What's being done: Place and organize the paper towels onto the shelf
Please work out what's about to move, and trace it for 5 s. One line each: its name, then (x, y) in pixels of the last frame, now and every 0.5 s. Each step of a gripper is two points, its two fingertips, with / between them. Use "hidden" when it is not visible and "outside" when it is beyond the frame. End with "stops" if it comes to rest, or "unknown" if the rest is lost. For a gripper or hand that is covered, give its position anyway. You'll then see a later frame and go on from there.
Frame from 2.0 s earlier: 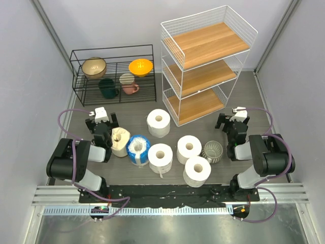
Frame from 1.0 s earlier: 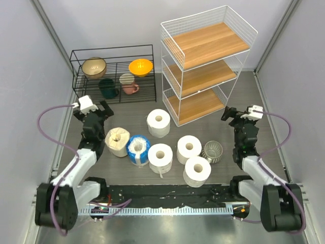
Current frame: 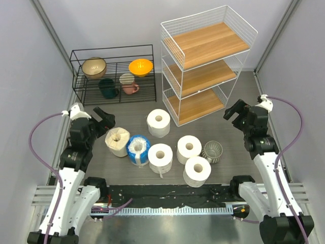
robot's left gripper: (98, 125)/(113, 115) (99, 128)/(114, 120) (100, 132)/(116, 124) (100, 132)/(117, 125) stops
robot's right gripper: (226, 111)/(242, 120) (211, 127)/(227, 133) (212, 137)/(229, 144) (206, 139)/(224, 146) (182, 145)/(202, 147) (187, 152)/(207, 154) (196, 135)/(215, 138) (190, 140)/(207, 138) (189, 143)/(205, 140) (187, 140)/(201, 138) (191, 146)/(204, 144)

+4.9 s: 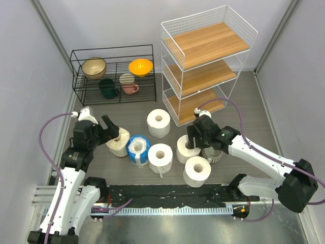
white paper towel roll: (188, 149) (188, 149) (196, 139) (204, 129) (206, 119) (206, 109) (206, 100) (205, 97) (205, 96) (203, 98) (202, 100)
robot's right gripper: (190, 144)/(203, 142) (191, 146)/(201, 144) (196, 141)/(203, 141) (210, 130)/(216, 133) (214, 117)/(220, 122) (212, 103)/(217, 107) (213, 99)/(218, 103) (211, 97)/(216, 102) (212, 96)/(217, 100) (211, 98)/(216, 102) (210, 99)/(215, 103)

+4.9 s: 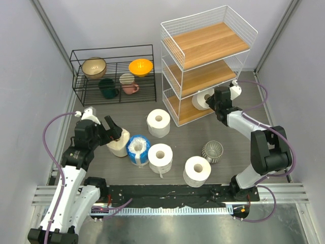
robot's right gripper: (210, 99)/(215, 104) (210, 99)/(215, 104) (208, 98)/(216, 104) (206, 96)/(215, 103) (205, 95)/(213, 103) (203, 96)/(211, 103) (204, 94)/(212, 101) (209, 106)/(219, 113) (183, 129)/(196, 133) (168, 127)/(180, 134) (159, 120)/(171, 129)

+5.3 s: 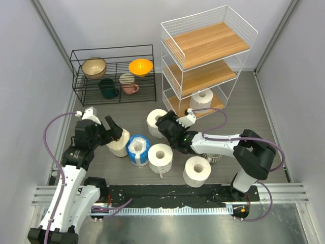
white paper towel roll: (158, 123) (158, 123) (158, 123) (158, 122) (158, 122) (157, 122) (156, 122) (160, 124) (164, 121) (179, 121) (199, 125)
robot's right gripper: (160, 118)/(170, 127) (159, 121)/(169, 129) (159, 120)/(168, 128) (160, 120)/(168, 129) (162, 118)/(171, 127) (159, 116)/(169, 125) (159, 118)/(167, 126) (162, 120)/(170, 127) (166, 117)/(174, 122) (190, 117)/(198, 122) (204, 121)/(213, 128)

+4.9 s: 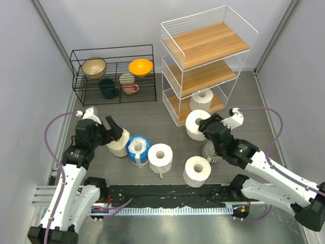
white paper towel roll: (198, 125) (202, 121) (195, 119) (192, 114) (190, 112) (189, 111) (188, 110) (186, 108) stops
robot's right gripper: (202, 121)/(212, 127) (205, 117)/(213, 124) (199, 115)/(207, 122) (195, 110)/(202, 117) (194, 109)/(200, 116) (193, 107)/(198, 115) (192, 105)/(197, 113) (191, 103)/(196, 111) (191, 102)/(196, 110) stops

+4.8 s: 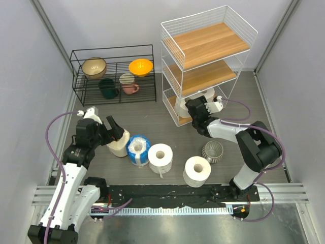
white paper towel roll: (197, 172) (197, 172) (197, 172) (197, 172) (197, 172) (197, 172) (197, 172) (197, 172) (195, 169) (196, 130) (211, 99)
robot's right gripper: (191, 101)/(196, 109) (190, 97)/(196, 107) (192, 97)/(198, 107) (203, 104)/(211, 114) (198, 130)/(212, 135) (204, 158)/(219, 161) (201, 163)/(215, 166) (199, 167)/(212, 169) (201, 167)/(206, 168) (203, 132)/(209, 134) (220, 98)/(225, 102)

